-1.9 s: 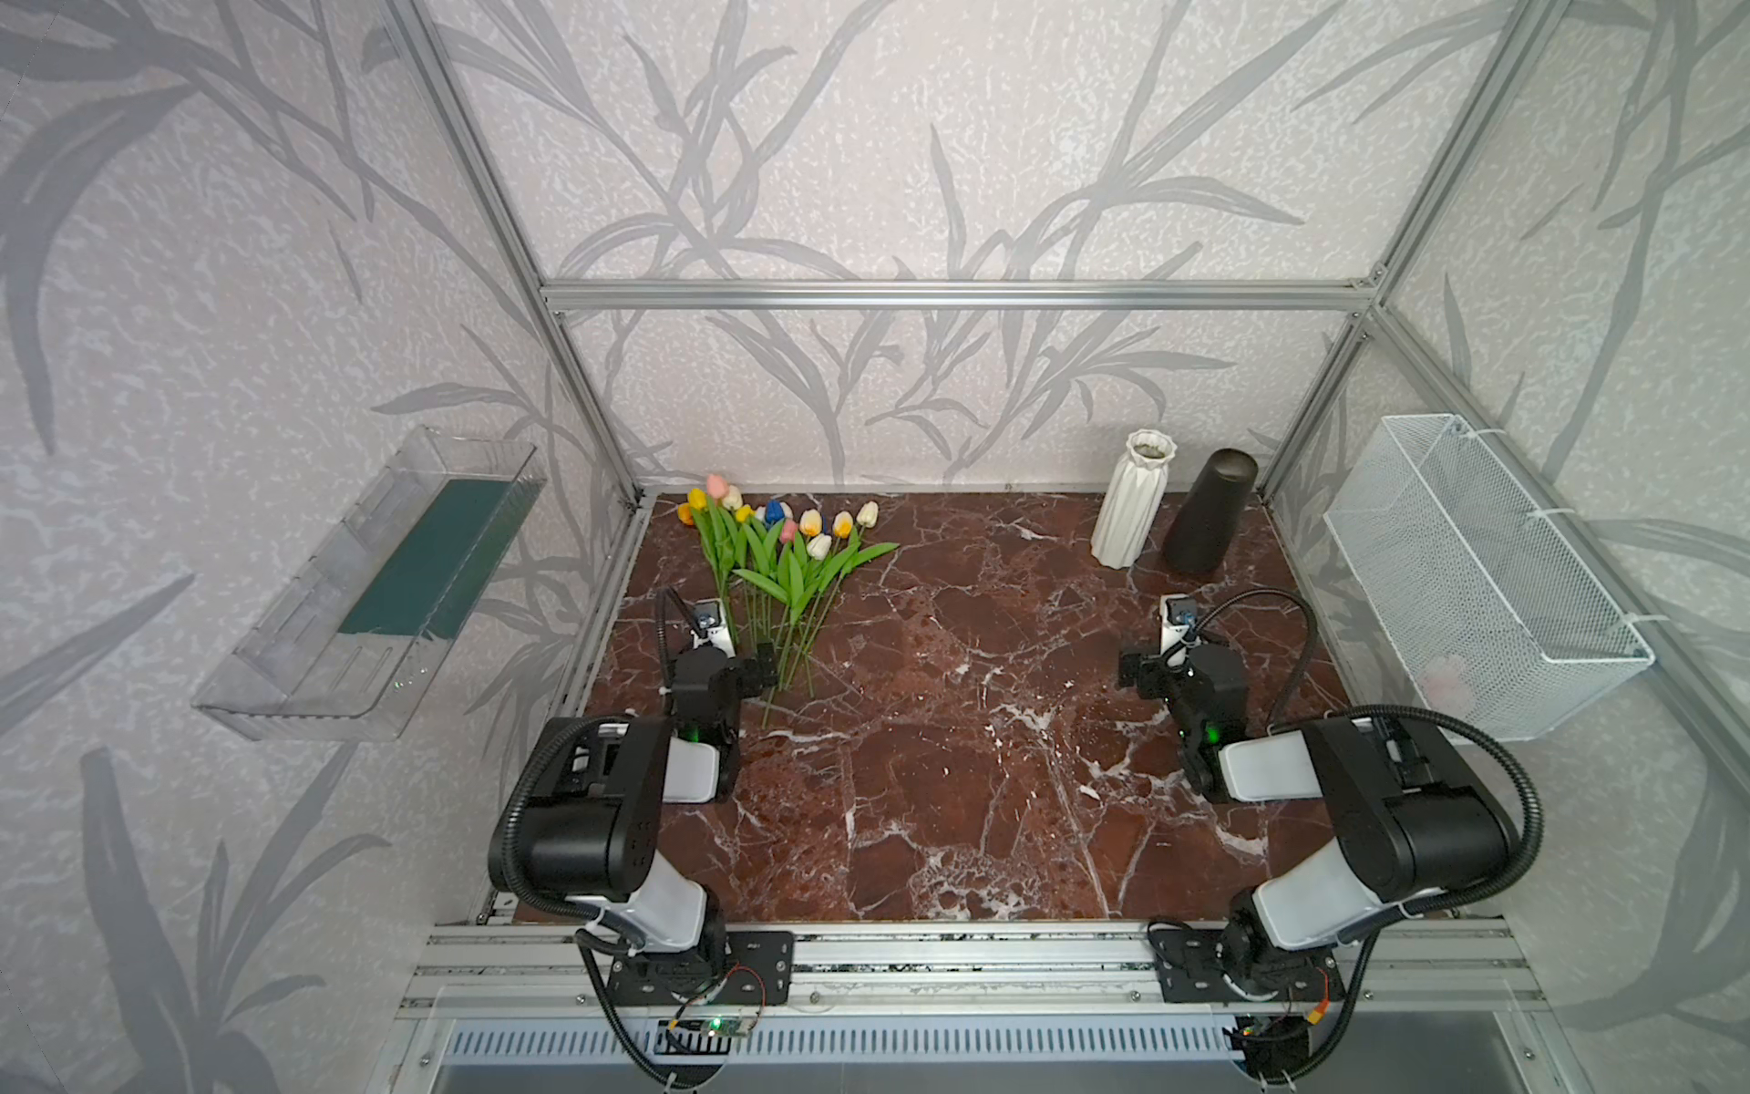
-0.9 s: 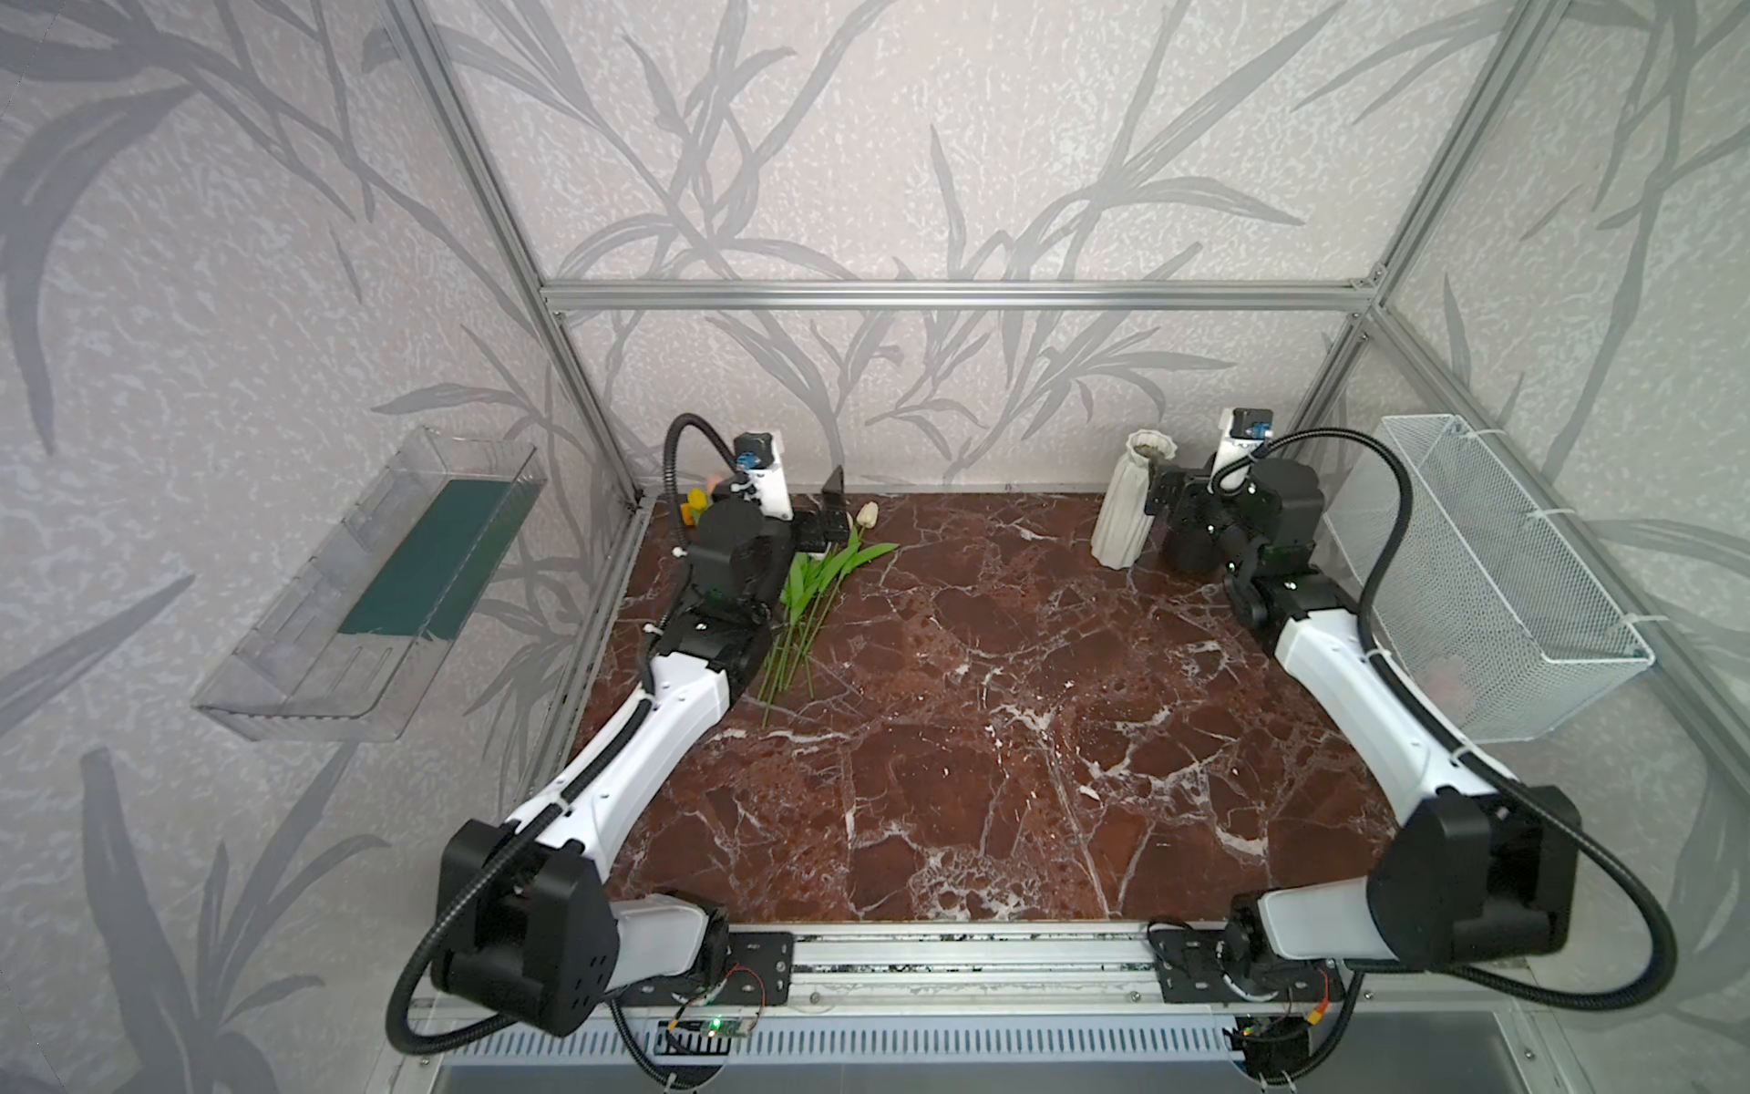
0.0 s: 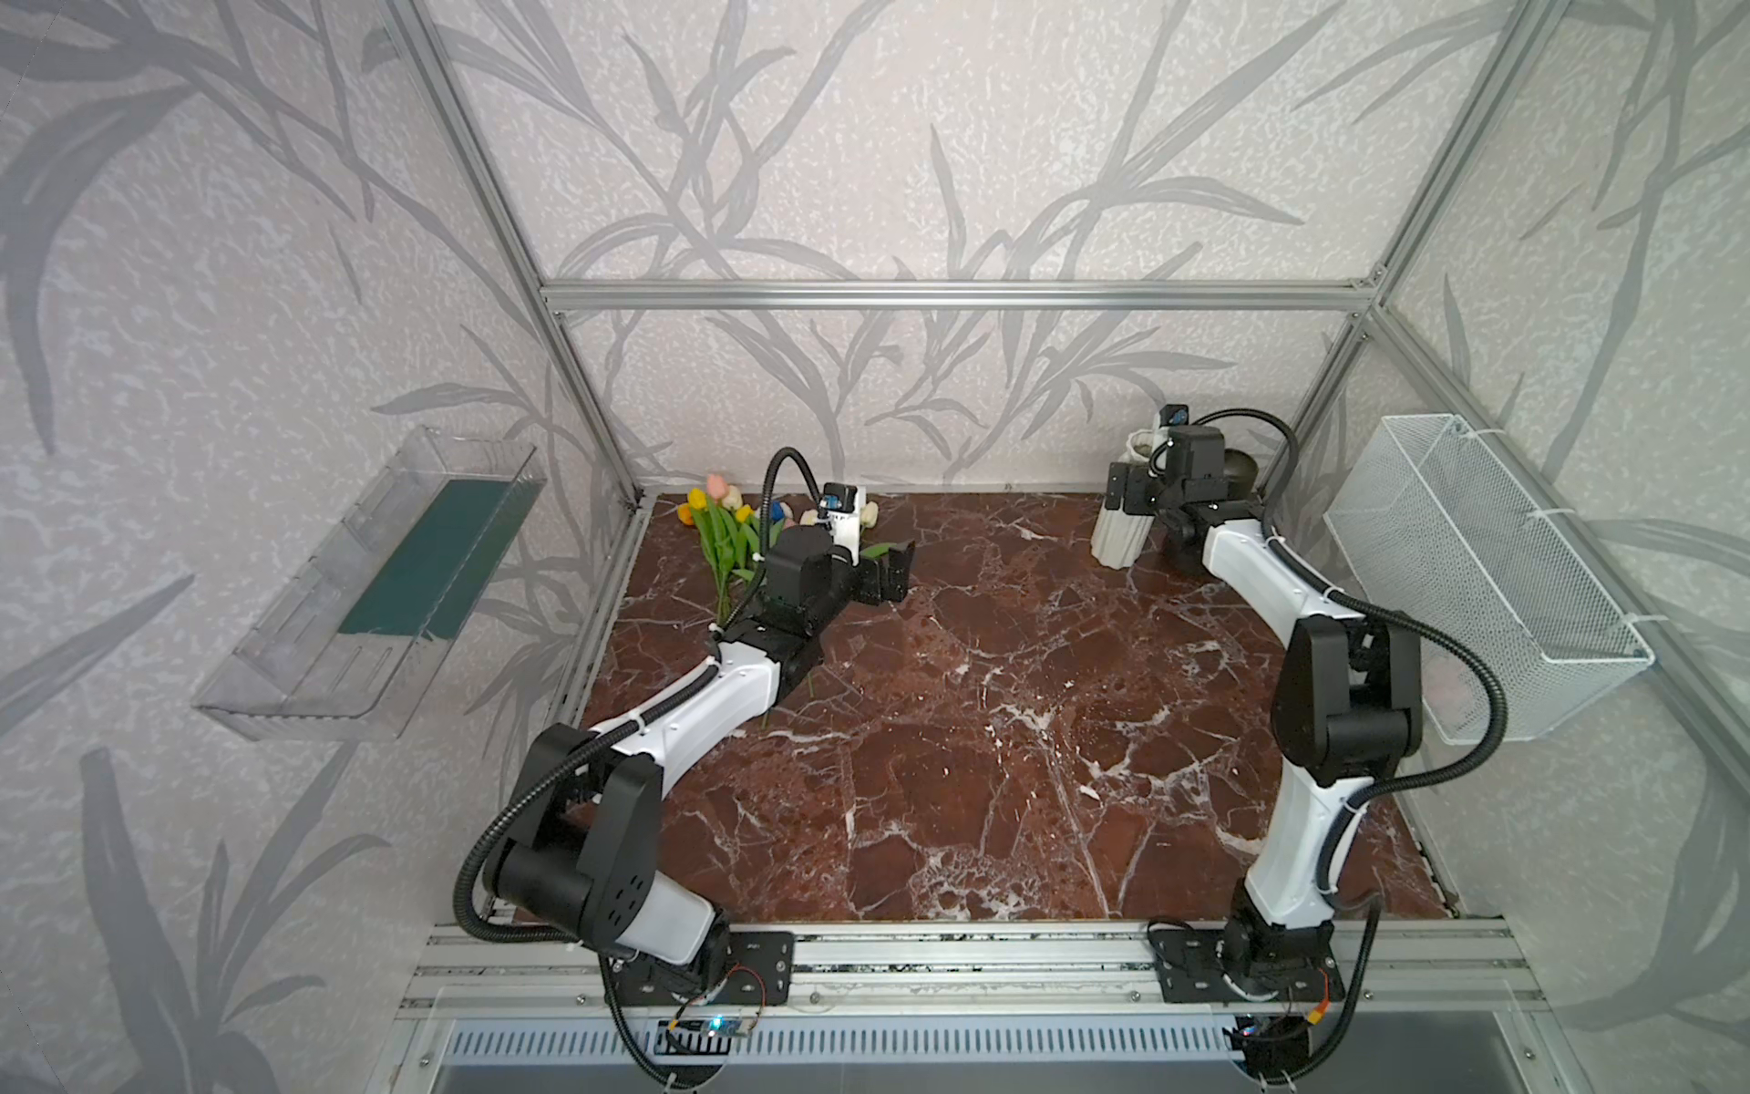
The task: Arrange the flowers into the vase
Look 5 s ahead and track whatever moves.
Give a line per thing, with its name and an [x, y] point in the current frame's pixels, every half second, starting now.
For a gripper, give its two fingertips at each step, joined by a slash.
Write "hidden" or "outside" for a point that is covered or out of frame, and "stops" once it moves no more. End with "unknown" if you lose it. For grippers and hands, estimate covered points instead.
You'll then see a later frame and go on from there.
white ribbed vase: [1132, 498] [1132, 498] [1115, 508] [950, 571] [936, 596] stops
robot's left gripper: [855, 531]/[915, 545] [850, 537]/[910, 550] [836, 558]/[897, 569] [793, 581]/[856, 584] [772, 593]/[829, 591] [771, 576]/[825, 575] [782, 583]/[796, 582] [788, 617]/[797, 617] [797, 623]/[806, 624] [799, 628]/[800, 628] [787, 601]/[795, 601]
robot's right gripper: [1114, 473]/[1175, 476] [1109, 466]/[1163, 467] [1100, 477]/[1146, 473] [924, 567]/[955, 531] [911, 590]/[938, 550] [913, 570]/[951, 524] [977, 585]/[1025, 529] [1015, 726]/[1052, 676] [1025, 728]/[1066, 681] stops

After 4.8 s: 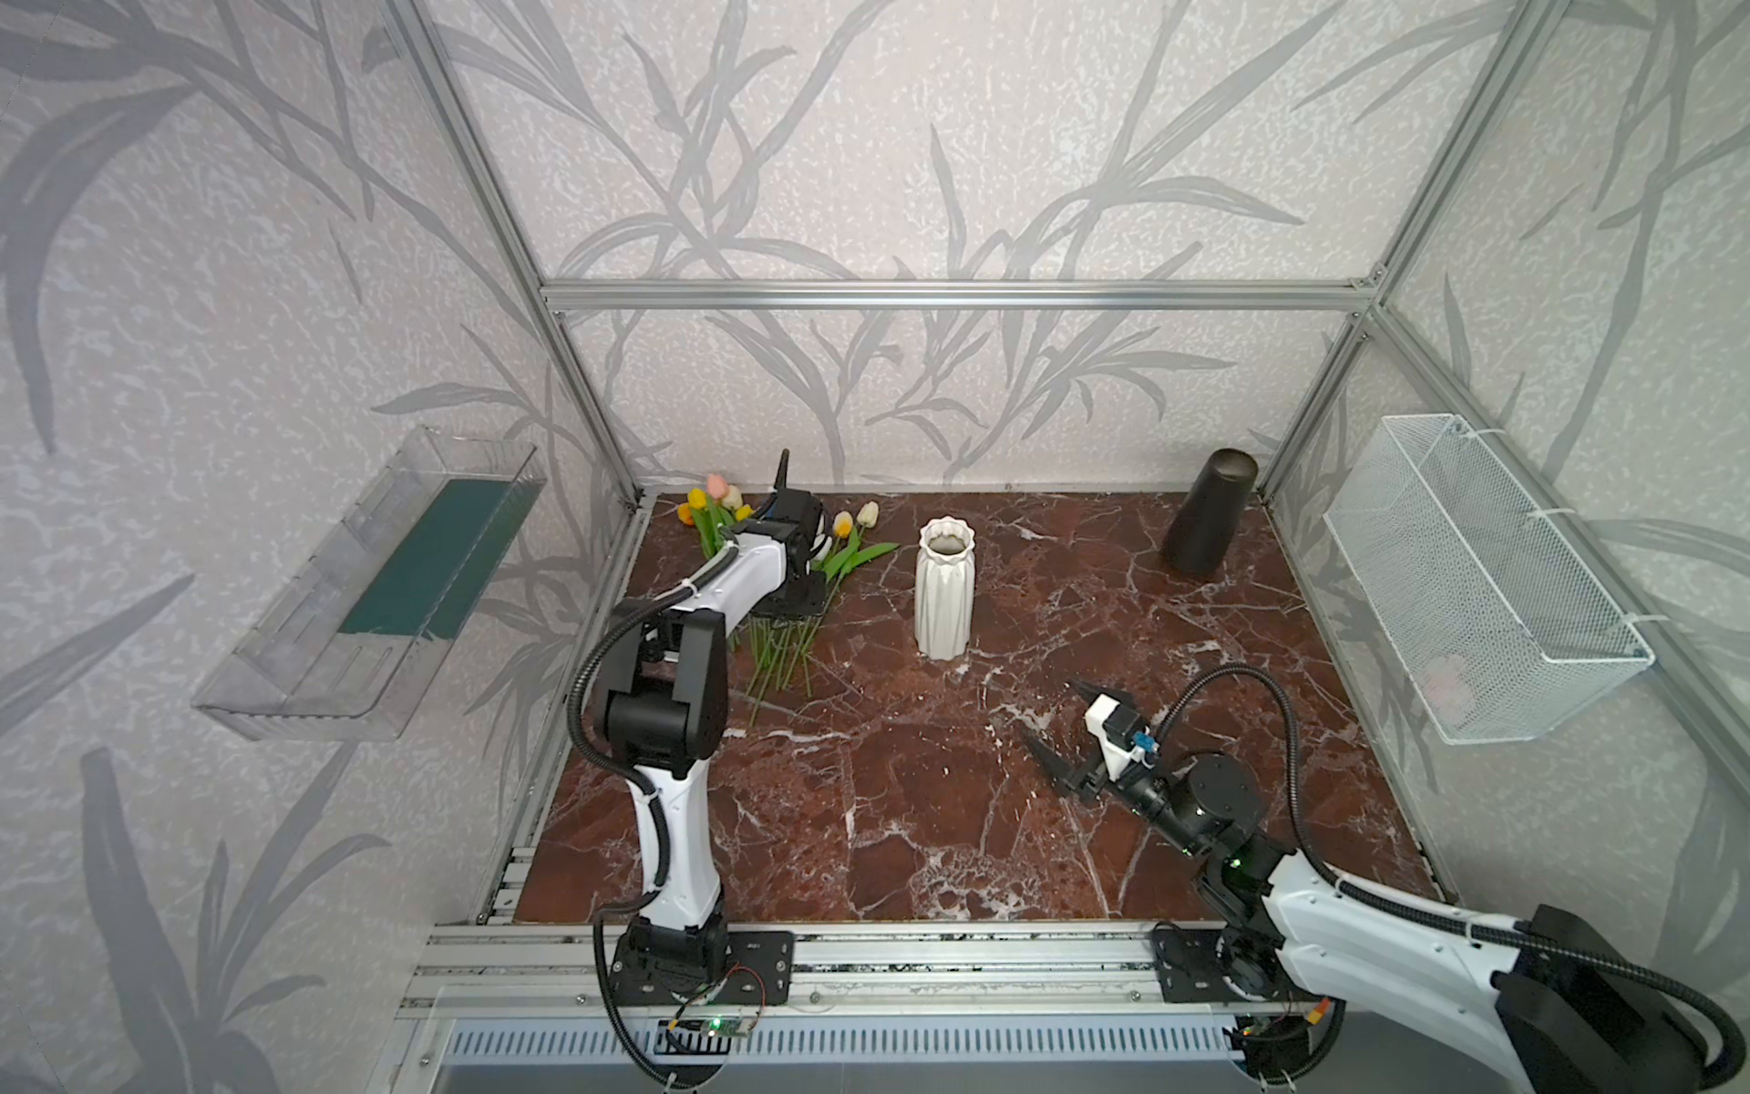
cream tulip: [790, 588] [790, 588] [790, 588] [788, 584] [831, 509] [886, 418] [940, 406] [943, 415] [946, 440] [942, 502] [932, 544]
robot's left gripper: [798, 612]/[798, 612] [780, 610]/[792, 611] [775, 620]/[783, 621] [779, 622]/[780, 622] [782, 553]/[782, 553] [894, 483]/[894, 483] [959, 472]/[959, 472] [955, 472]/[955, 473] [953, 485]/[954, 485] [942, 522]/[957, 534] [884, 517]/[915, 537]

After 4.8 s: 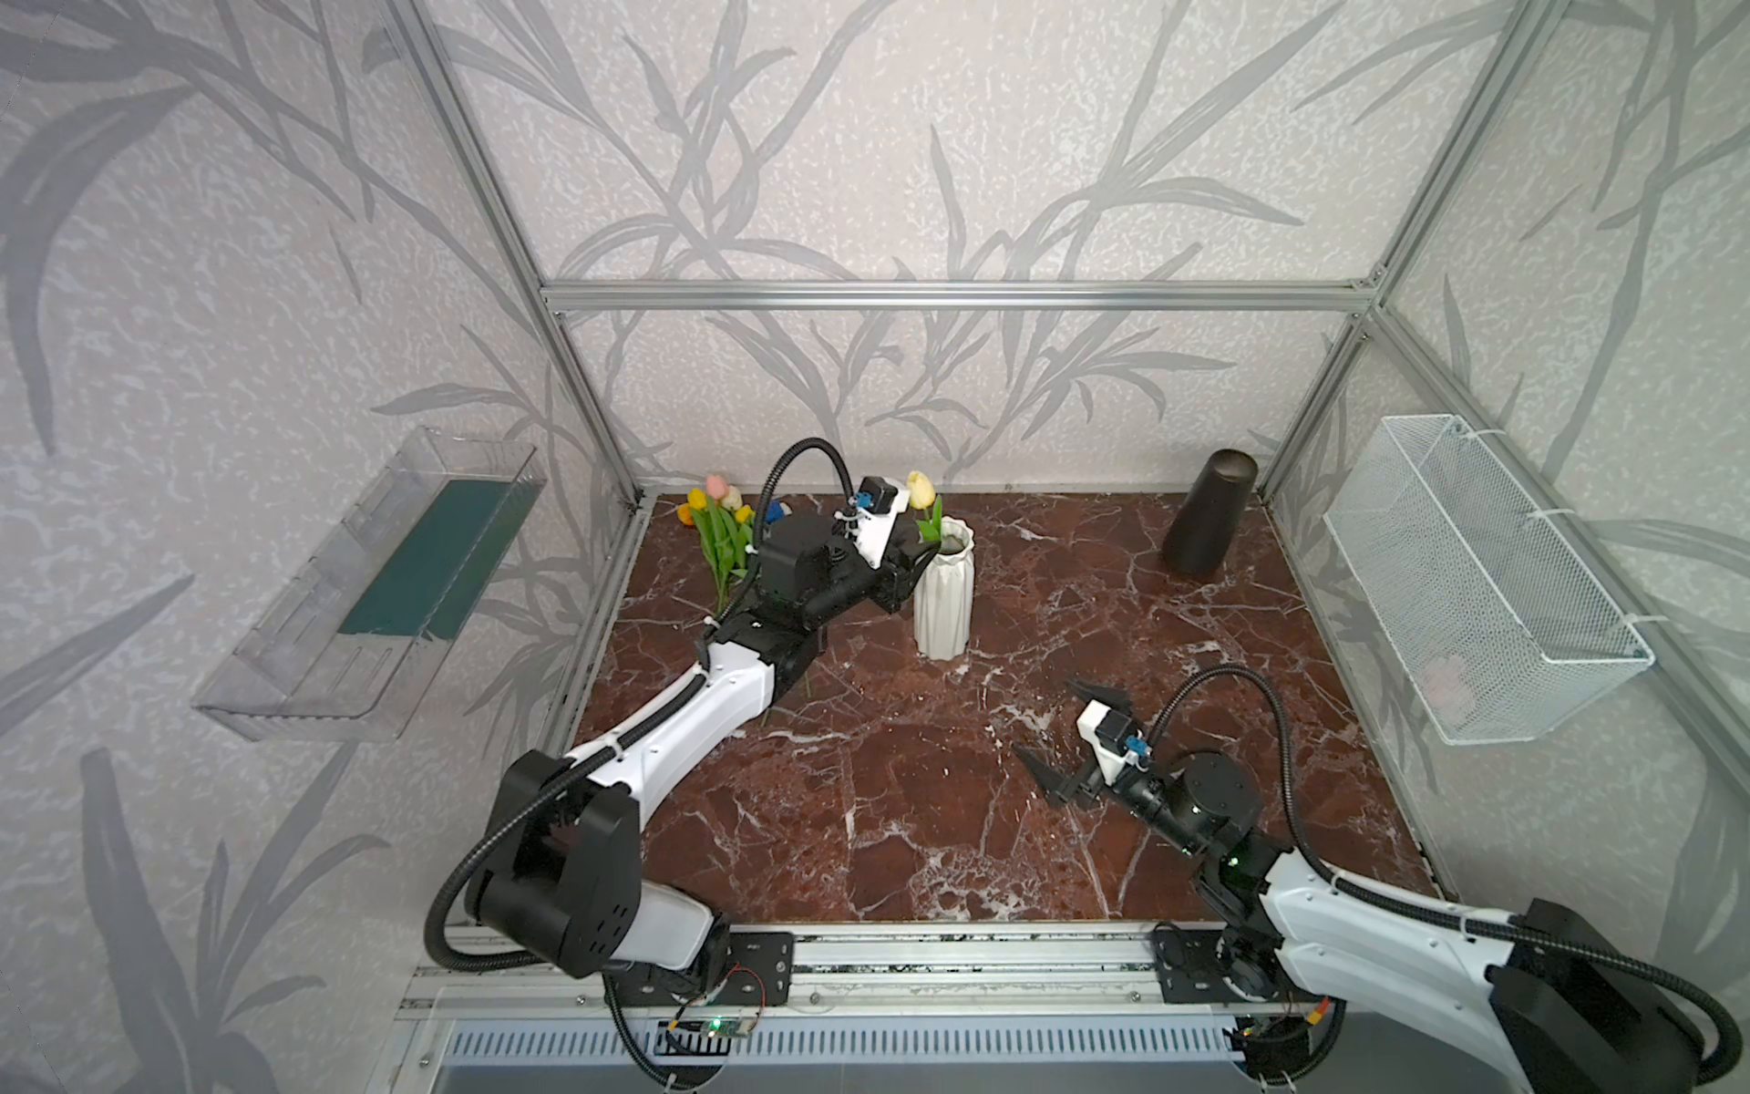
white tulip: [798, 615] [798, 615] [798, 615] [798, 613] [798, 593] [820, 518] [853, 470] [860, 492] [855, 580] [863, 623] [870, 628]
blue tulip: [796, 591] [796, 591] [796, 591] [796, 587] [796, 560] [828, 472] [861, 416] [862, 448] [844, 556] [835, 599] [833, 599]
robot's left gripper: [918, 528]/[940, 545] [785, 542]/[820, 542] [780, 618]/[803, 615] [790, 638]/[797, 638] [796, 623]/[796, 623] [814, 552]/[814, 552] [889, 514]/[889, 514] [825, 540]/[825, 540] [835, 639]/[838, 638] [840, 638]/[849, 637] [870, 645]/[888, 647]

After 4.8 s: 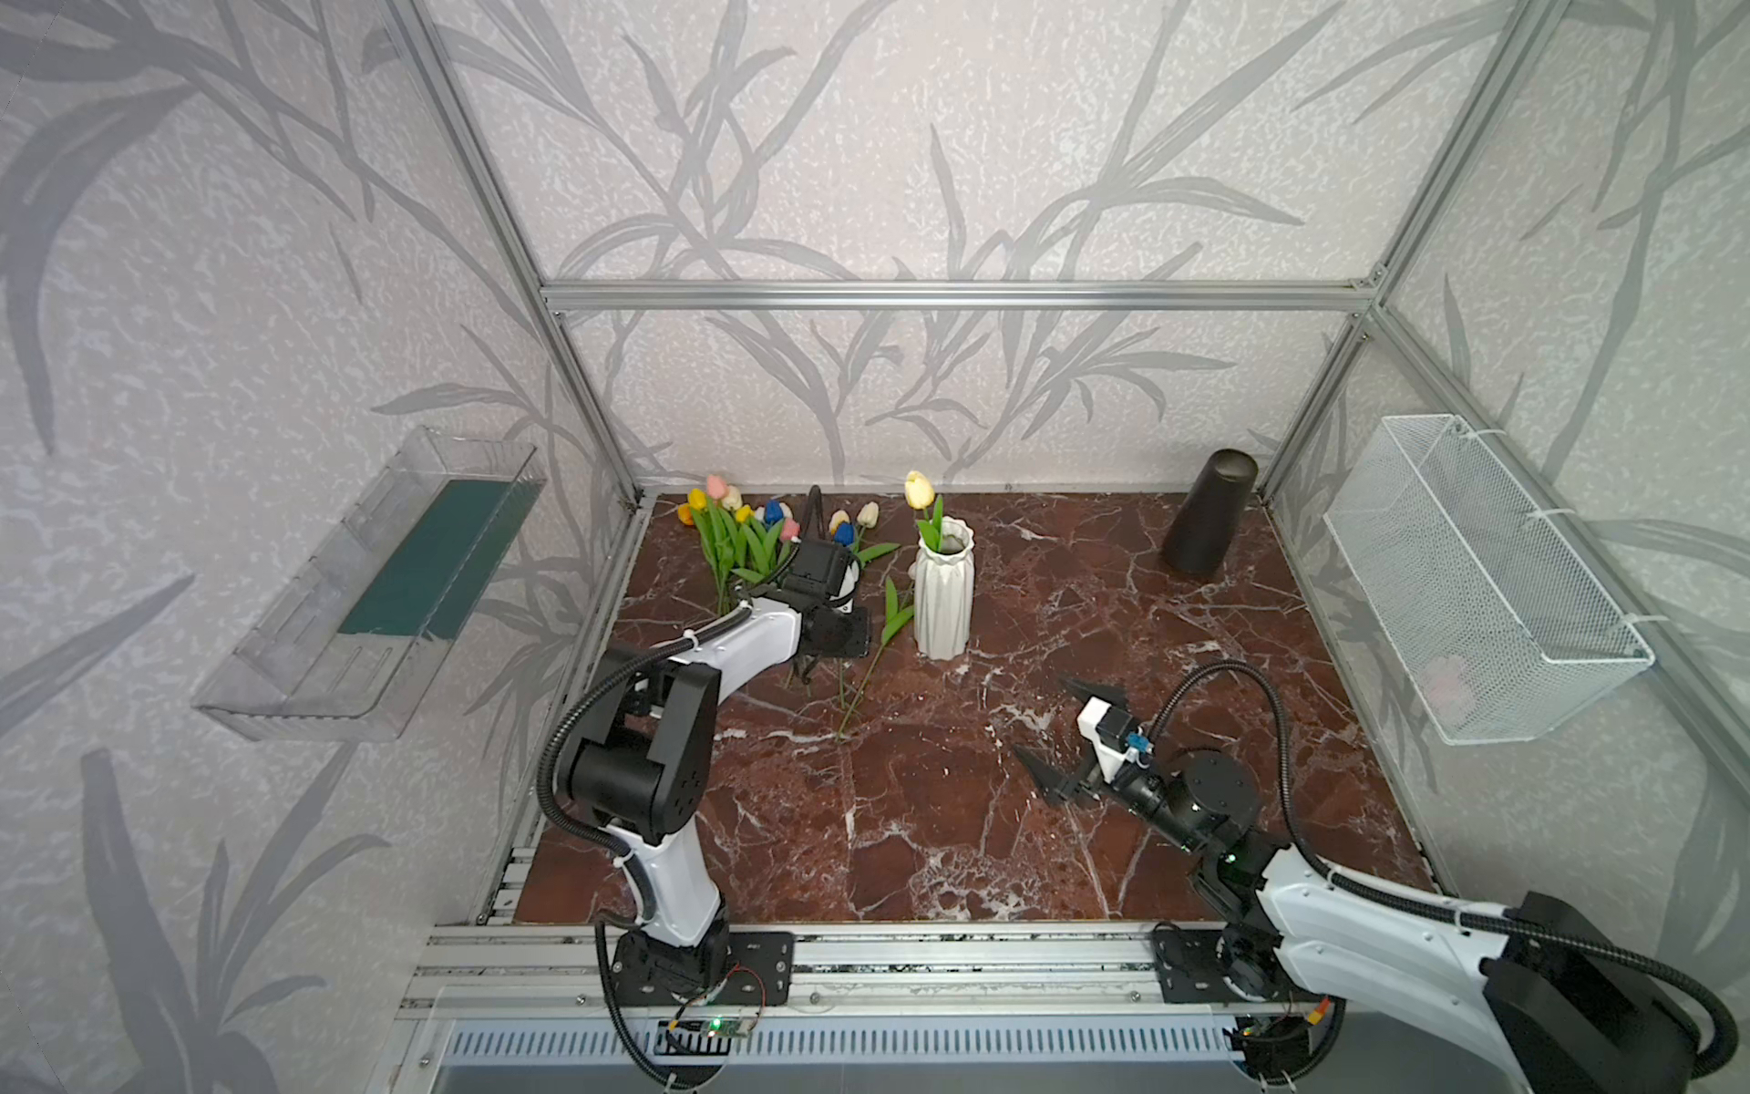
white tulip: [872, 629] [868, 628] [864, 626] [821, 546] [850, 456] [949, 401] [970, 419] [959, 492] [951, 550] stops
robot's left gripper: [855, 639]/[871, 640] [866, 660]/[884, 663] [868, 658]/[868, 658] [847, 605]/[847, 605] [851, 523]/[851, 523] [964, 454]/[964, 454] [967, 471]/[967, 471] [947, 504]/[960, 512] [860, 497]/[893, 509] [801, 595]/[824, 593] [838, 619]/[856, 619]

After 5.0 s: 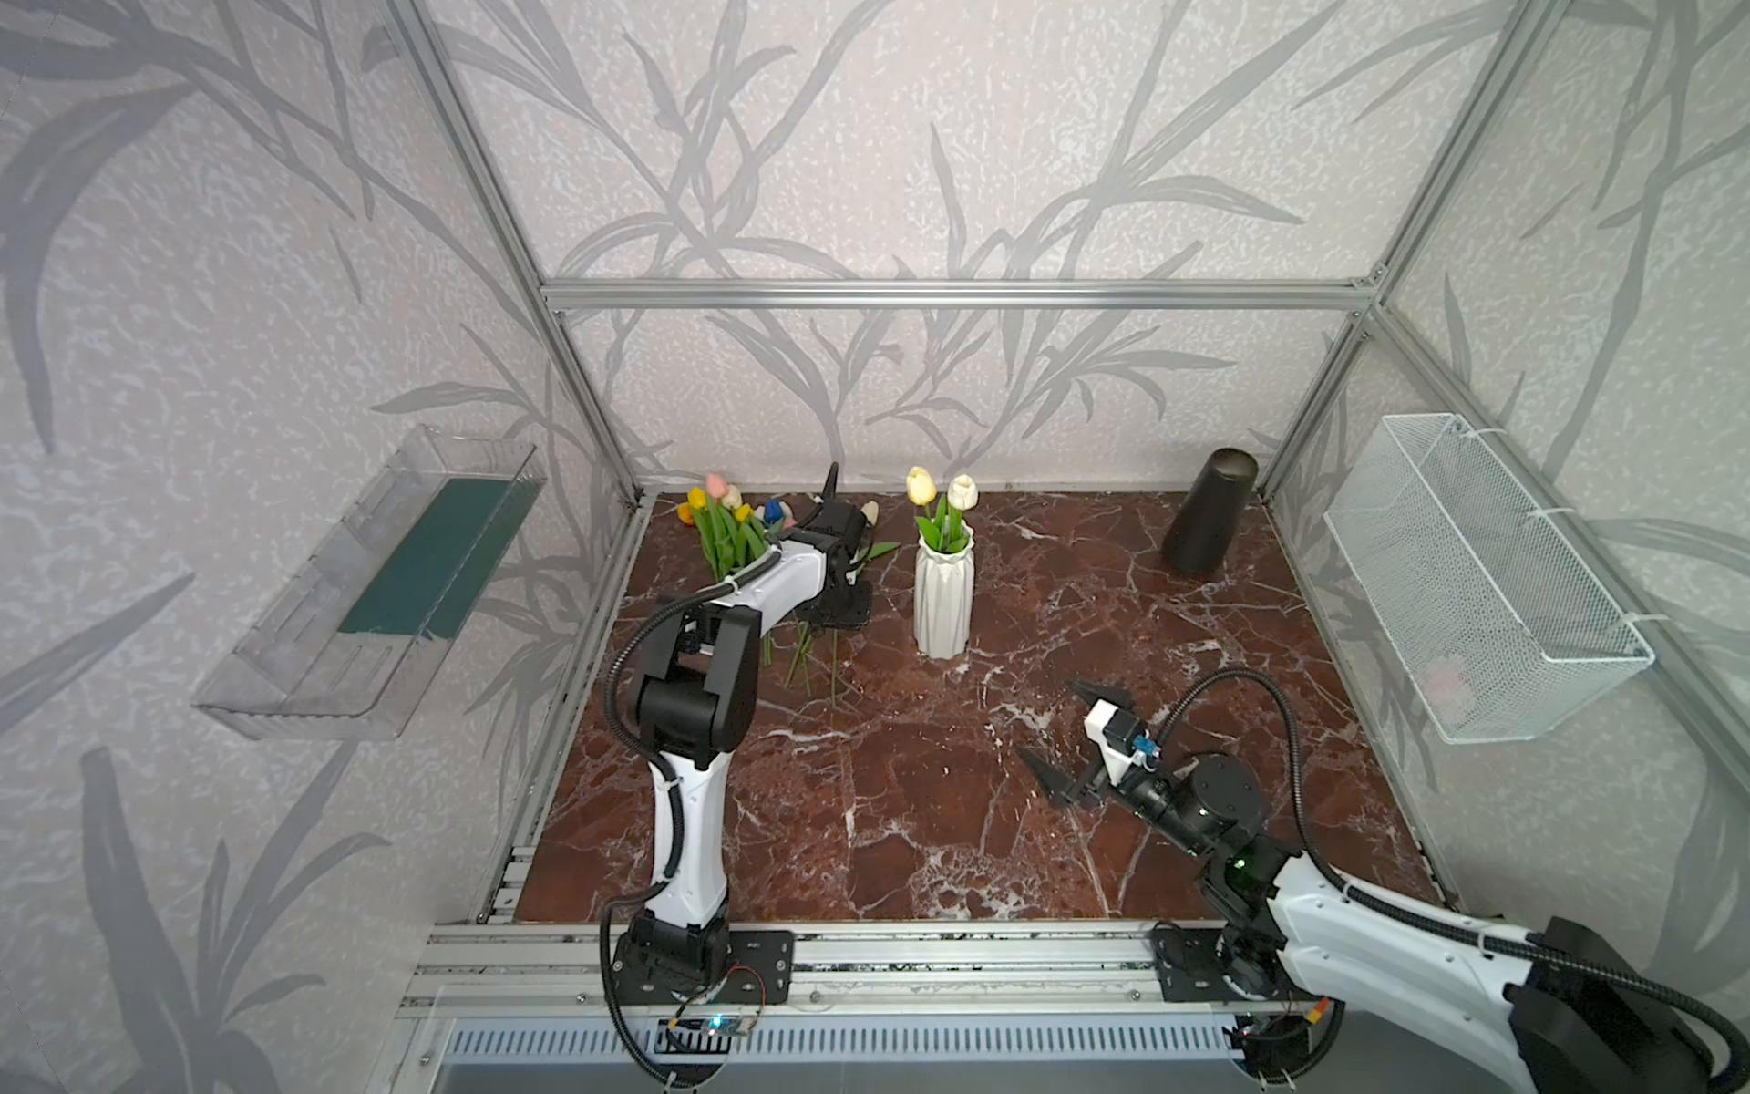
blue tulip: [831, 599] [831, 597] [831, 584] [838, 516] [875, 440] [920, 409] [937, 415] [950, 440] [950, 498] [946, 528] [946, 528]
robot's left gripper: [839, 622]/[856, 622] [830, 628]/[847, 629] [843, 622]/[844, 622] [828, 541]/[828, 541] [879, 481]/[879, 481] [935, 453]/[935, 454] [942, 453]/[942, 453] [957, 476]/[957, 476] [941, 486]/[952, 491] [917, 478]/[936, 487] [774, 514]/[801, 512]

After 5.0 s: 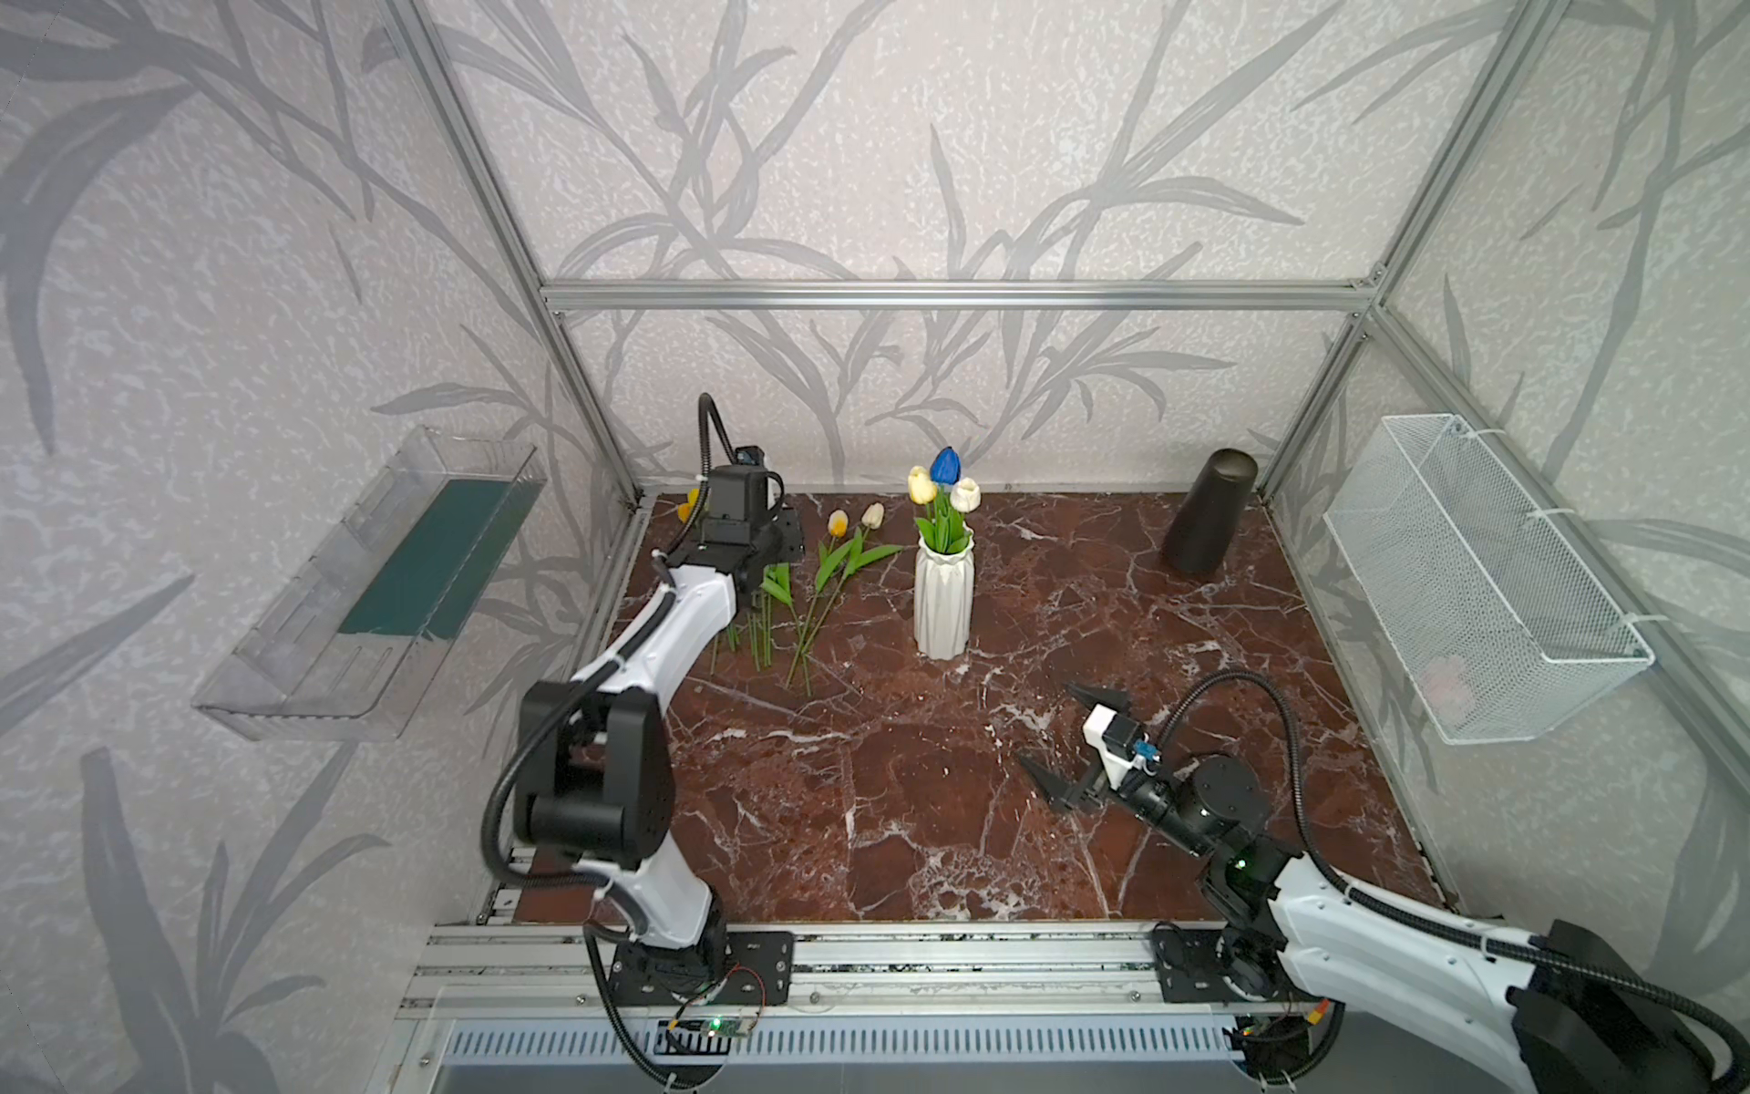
yellow tulip: [818, 588] [818, 588] [818, 588] [815, 586] [816, 549] [833, 507] [867, 468] [901, 428] [928, 415] [928, 421] [944, 436]
robot's left gripper: [774, 527]/[801, 524] [807, 574]/[829, 574] [812, 602]/[829, 603] [819, 598]/[822, 598] [823, 582]/[823, 582] [826, 520]/[826, 520] [891, 455]/[891, 455] [925, 450]/[926, 451] [935, 457]/[935, 457] [931, 459]/[931, 459] [945, 472]/[945, 472]

